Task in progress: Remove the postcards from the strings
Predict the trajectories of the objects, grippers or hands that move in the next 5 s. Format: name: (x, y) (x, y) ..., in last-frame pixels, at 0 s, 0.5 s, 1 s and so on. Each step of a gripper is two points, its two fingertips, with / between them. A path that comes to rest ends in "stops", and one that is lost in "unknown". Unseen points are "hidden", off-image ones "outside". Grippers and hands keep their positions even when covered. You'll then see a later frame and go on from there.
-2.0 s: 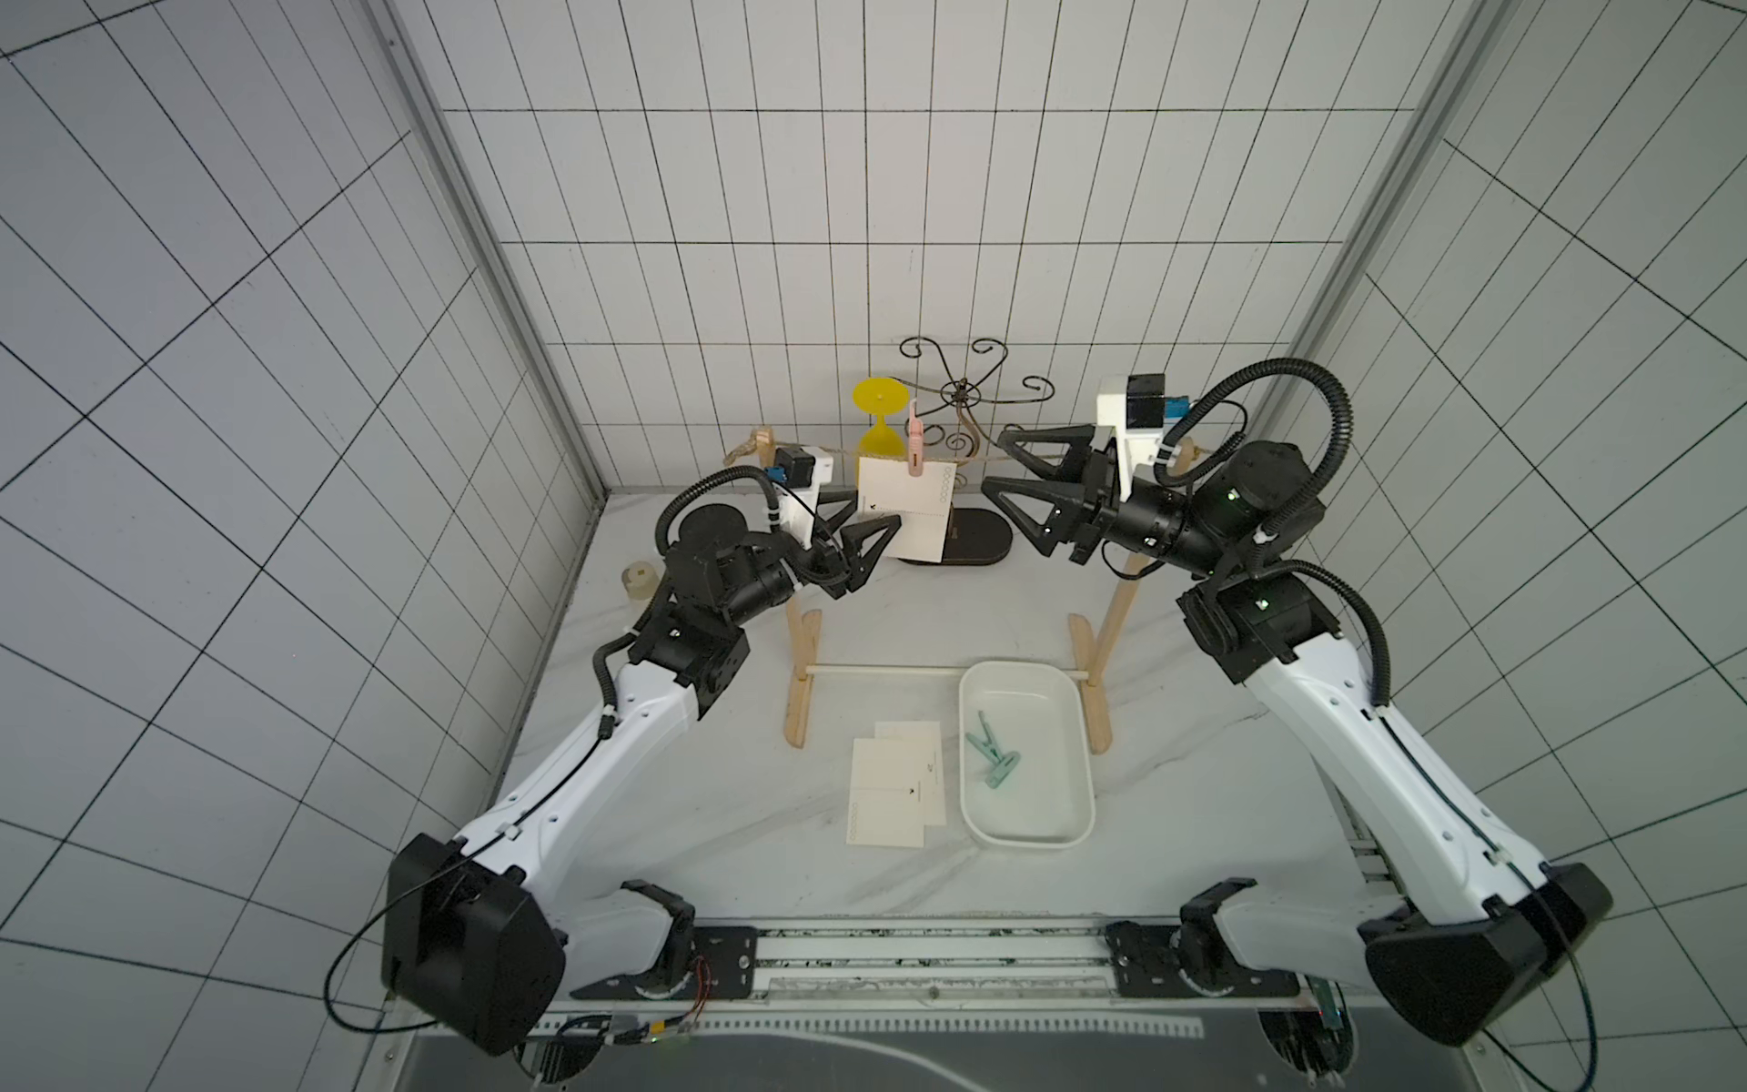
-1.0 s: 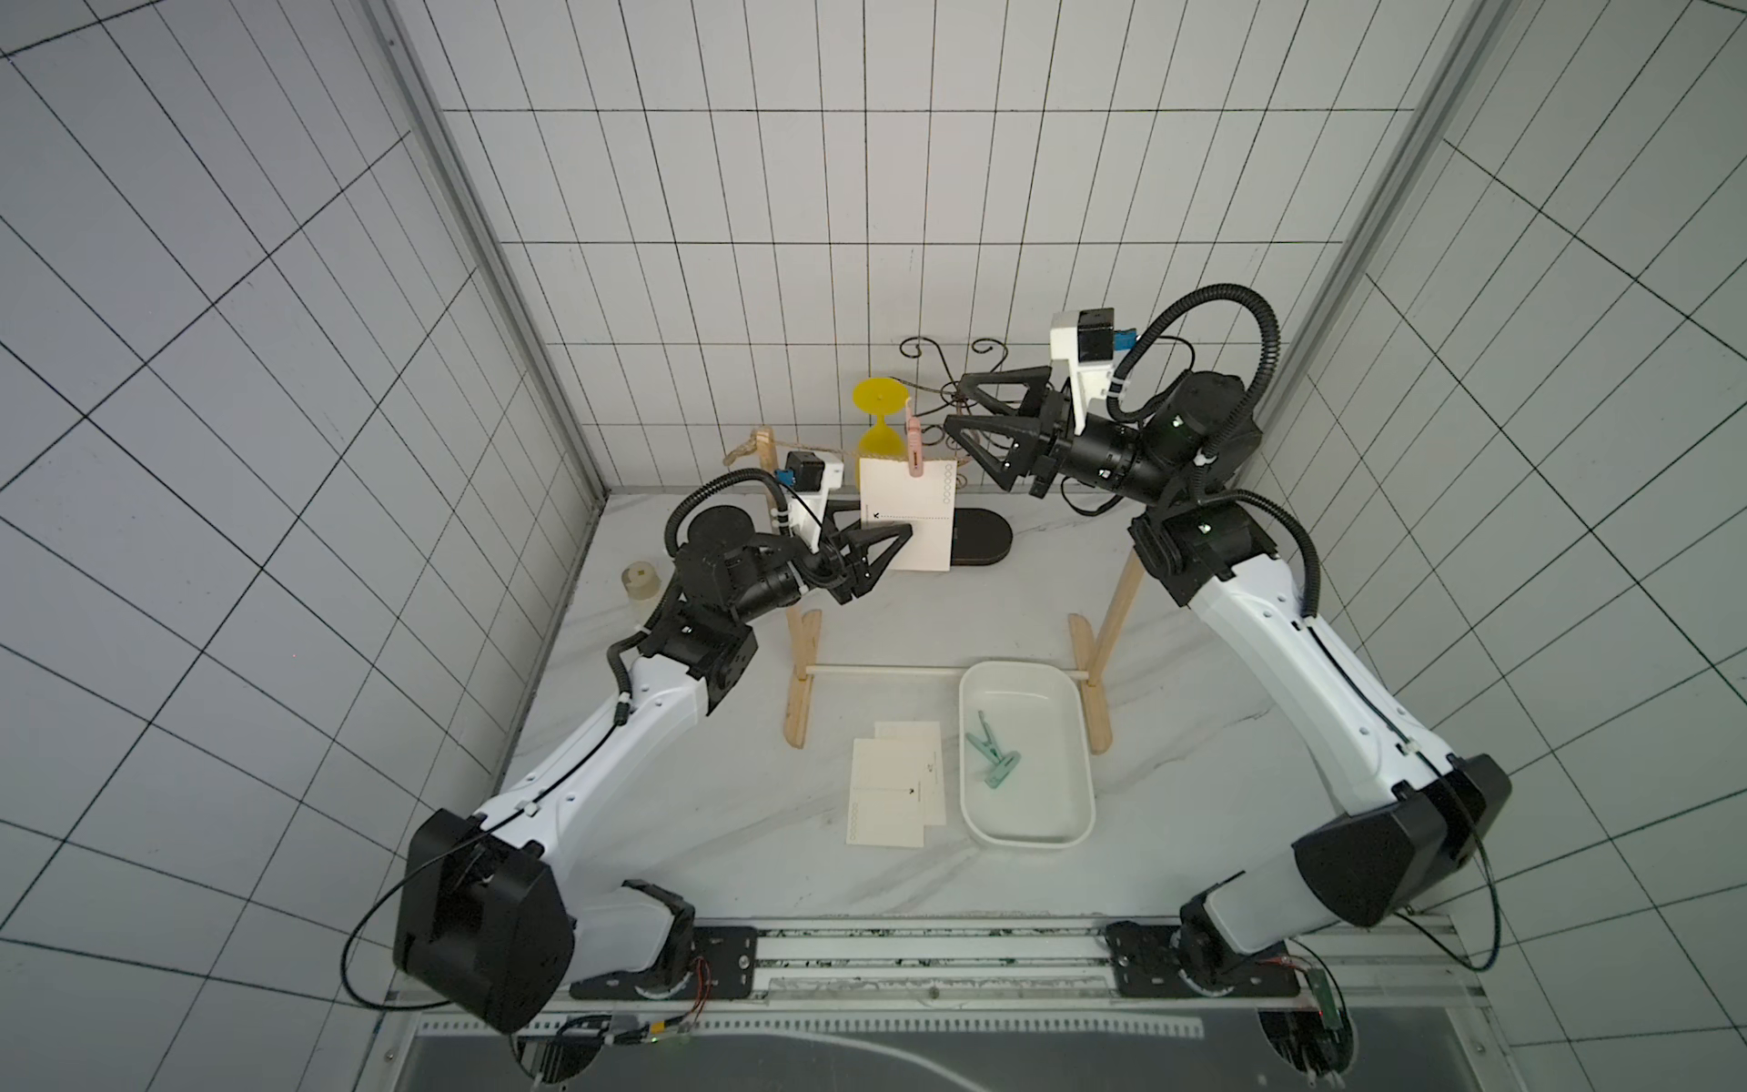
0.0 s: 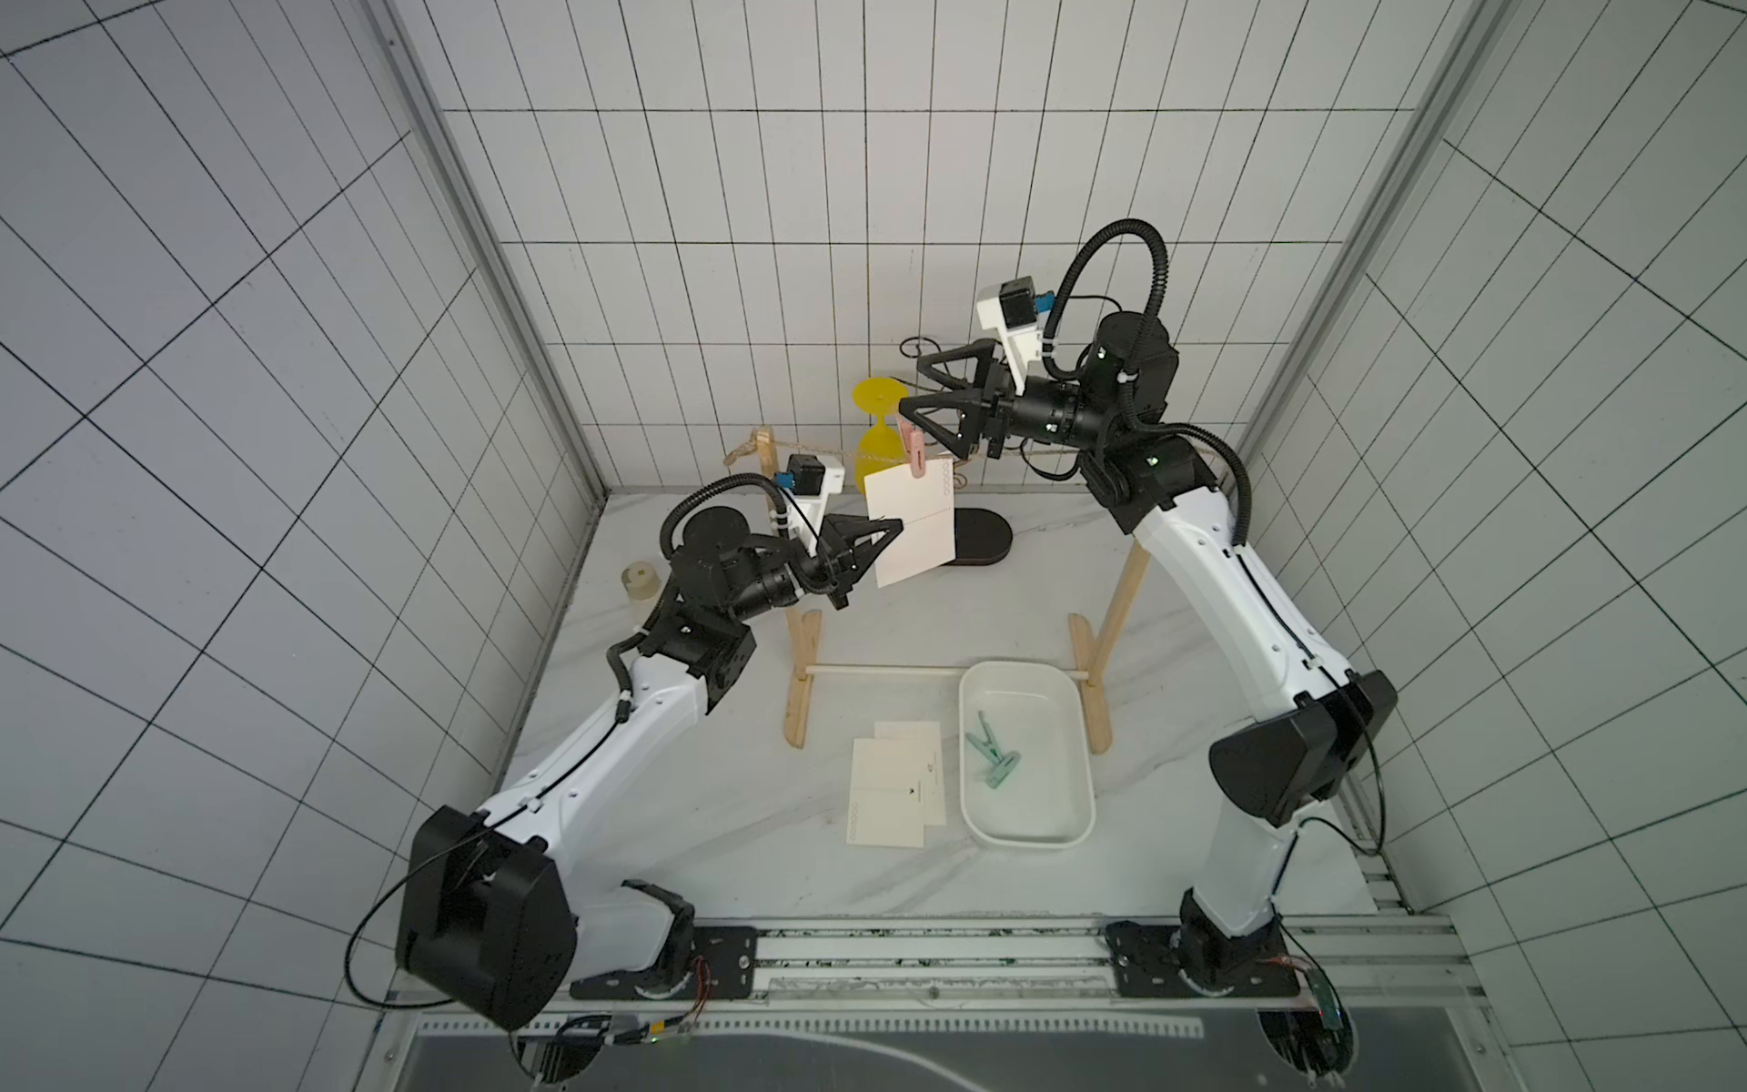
cream postcard: (912, 521) (912, 525) (911, 528) (909, 532) (909, 535) (910, 536) (911, 537) (912, 540) (909, 541) (912, 551) (886, 569)
pink clothespin: (917, 450) (915, 452) (914, 454) (913, 458) (912, 462) (912, 466) (914, 471) (914, 472) (917, 432) (930, 398) (1002, 455)
robot's left gripper: (900, 524)/(900, 525) (898, 530)/(898, 531) (897, 529)/(898, 530) (898, 534)/(898, 534) (897, 537)/(898, 538) (898, 539)/(899, 540) (898, 541)/(899, 542) (898, 541)/(899, 542) (897, 545)/(898, 546) (900, 554)/(901, 555) (876, 573)/(877, 574)
robot's right gripper: (901, 404)/(917, 364) (898, 441)/(903, 399) (898, 464)/(898, 424) (899, 470)/(898, 438) (902, 469)/(898, 444) (901, 471)/(897, 450) (901, 467)/(898, 454) (899, 462)/(898, 453) (901, 423)/(902, 413) (919, 382)/(922, 372) (993, 434)/(998, 421)

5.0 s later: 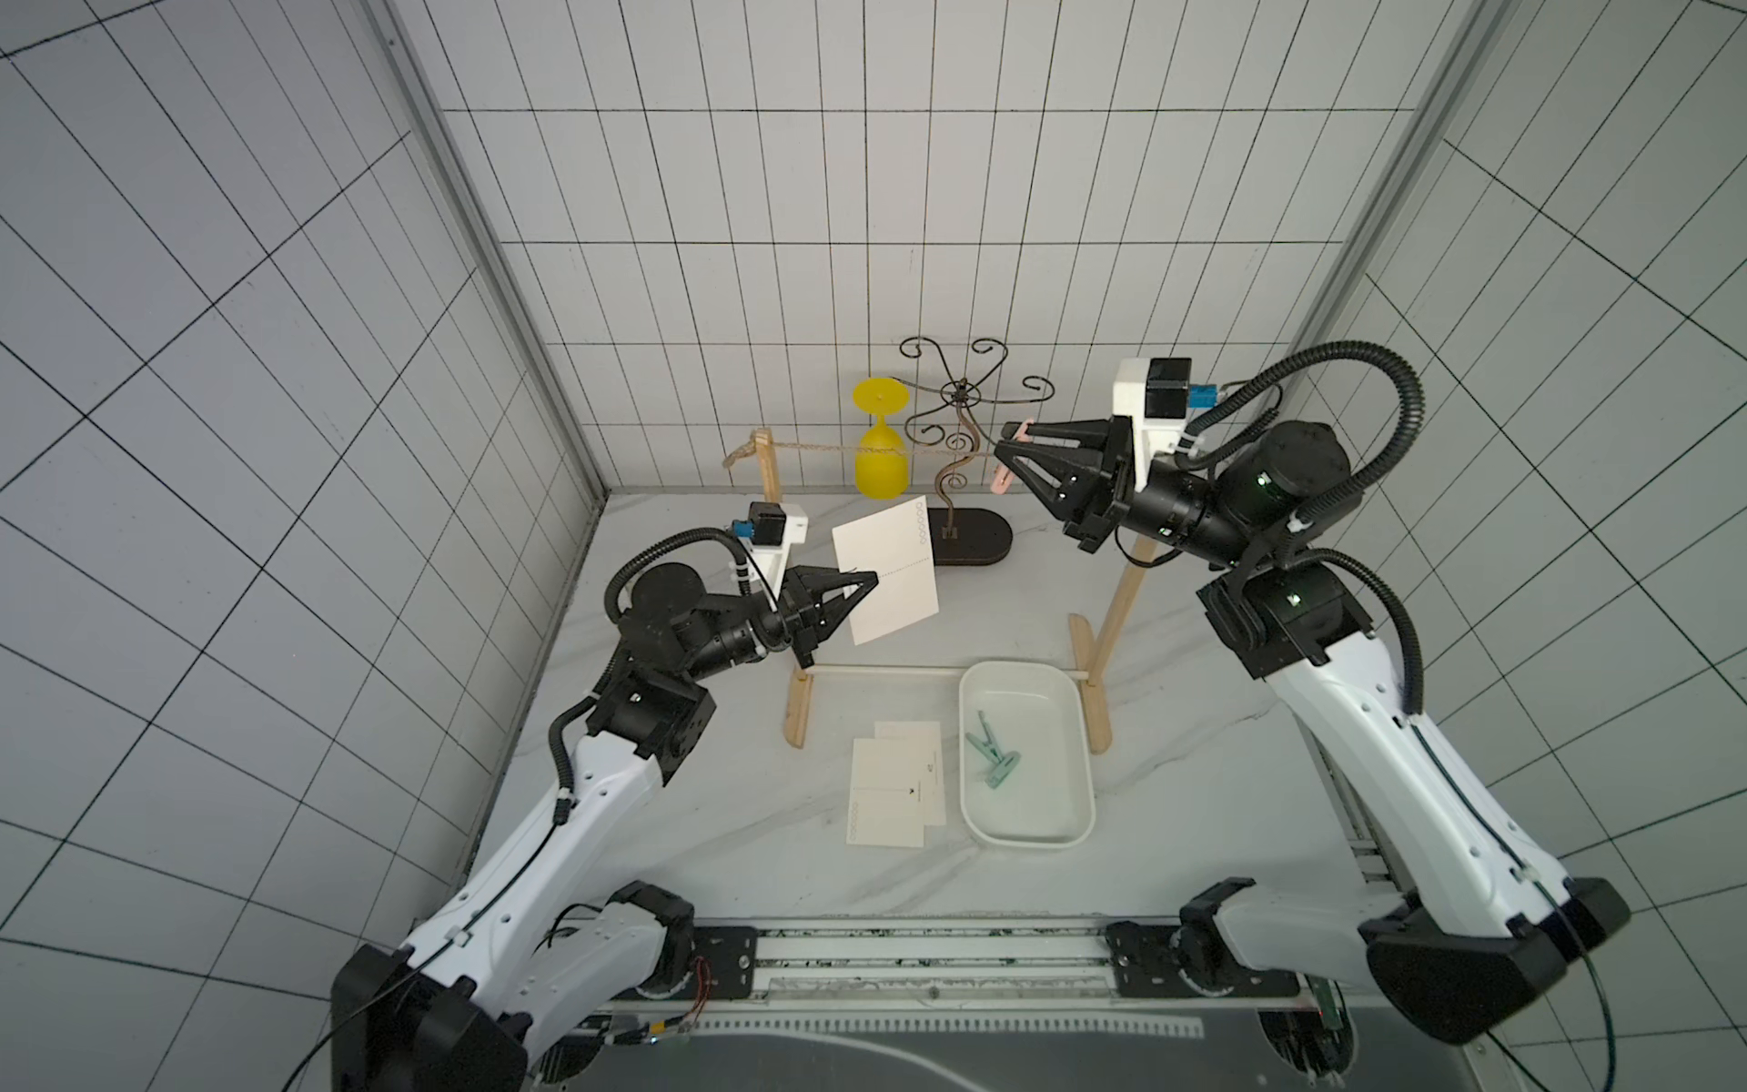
cream postcard: (884, 571) (880, 650) (893, 712) (896, 741) (901, 763) stops
pink clothespin: (1007, 459) (1024, 591) (1015, 692) (1012, 717) (1014, 730) (1025, 726) stops
robot's left gripper: (875, 577)/(875, 578) (867, 650)/(868, 651) (887, 717)/(887, 718) (890, 747)/(891, 747) (867, 736)/(884, 736) (782, 679)/(839, 678) (711, 607)/(781, 594) (666, 601)/(738, 584) (661, 610)/(731, 595) (662, 608)/(732, 594) (648, 607)/(718, 591)
robot's right gripper: (998, 443)/(1003, 431) (1006, 587)/(1012, 580) (999, 673)/(1005, 669) (996, 705)/(1003, 703) (991, 713)/(1014, 711) (1004, 690)/(1059, 685) (1042, 619)/(1105, 614) (1119, 609)/(1189, 617) (1106, 614)/(1173, 620) (1137, 618)/(1206, 631) (1164, 618)/(1232, 641)

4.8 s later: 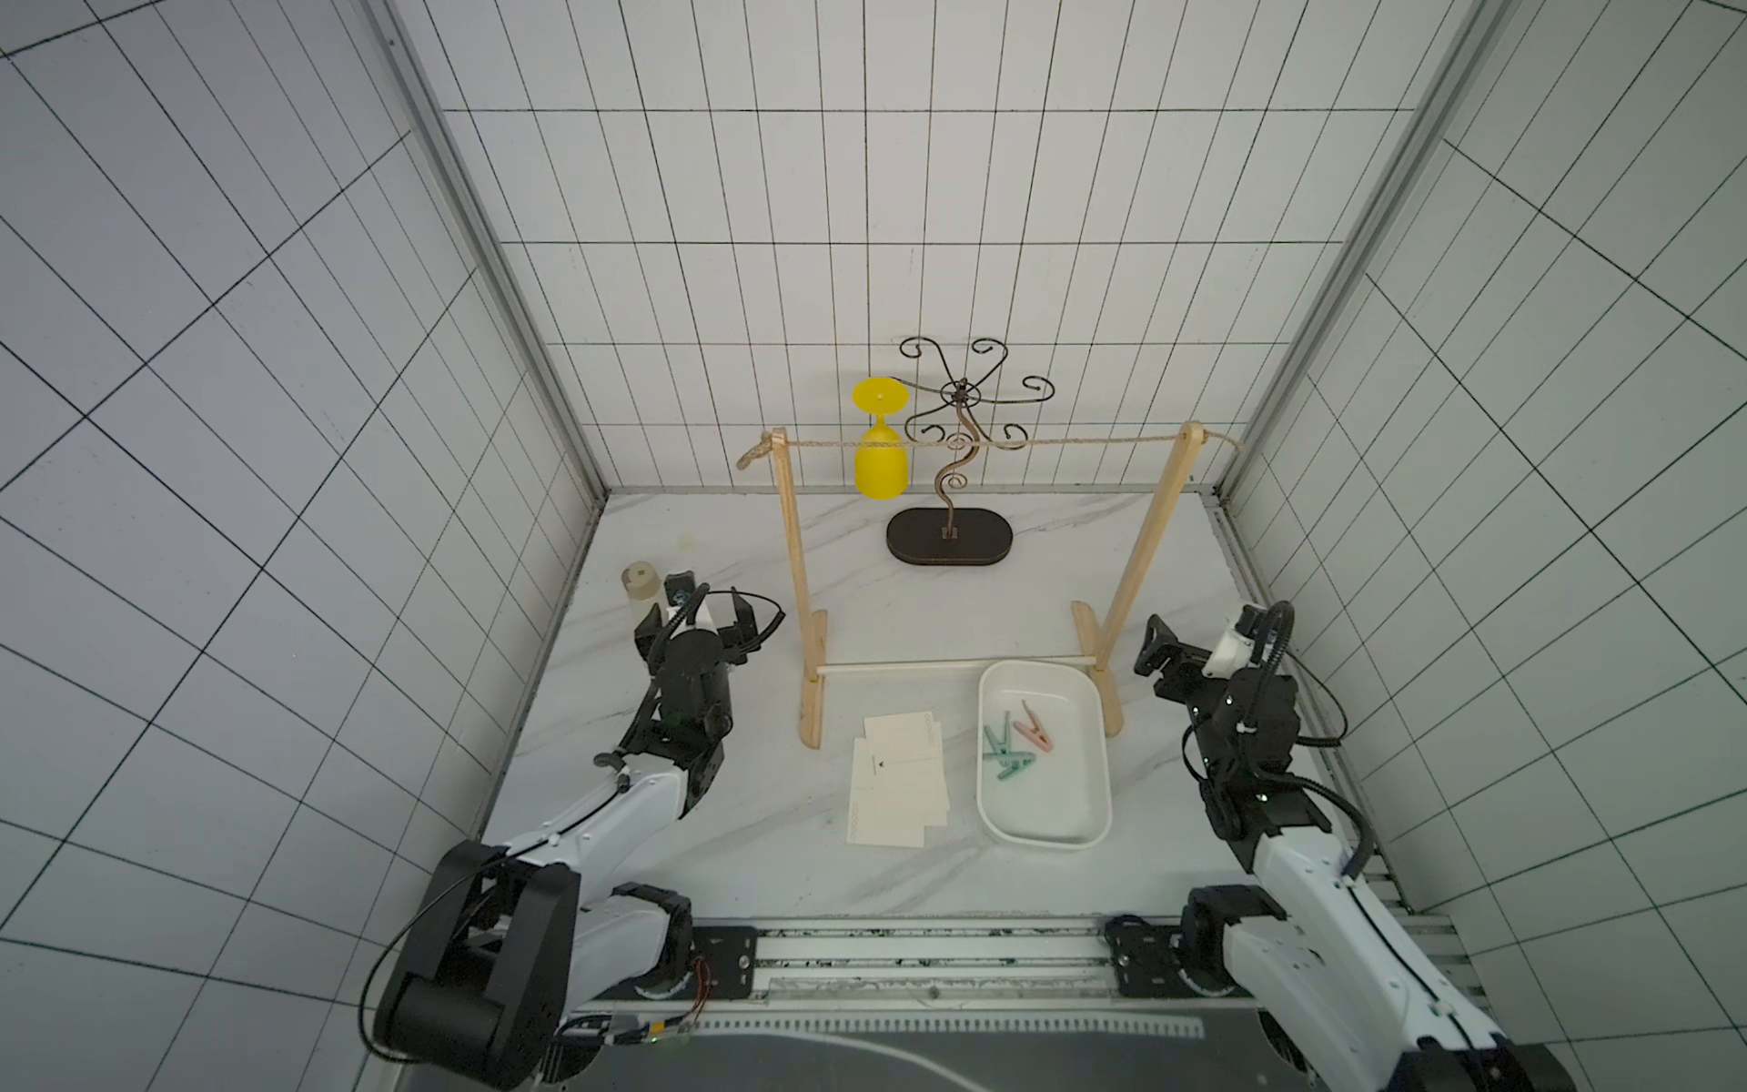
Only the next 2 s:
robot's left gripper: (660, 608)/(730, 594) (627, 607)/(695, 588) (655, 588)/(721, 581) (678, 620)/(742, 618) (690, 612)/(753, 614)

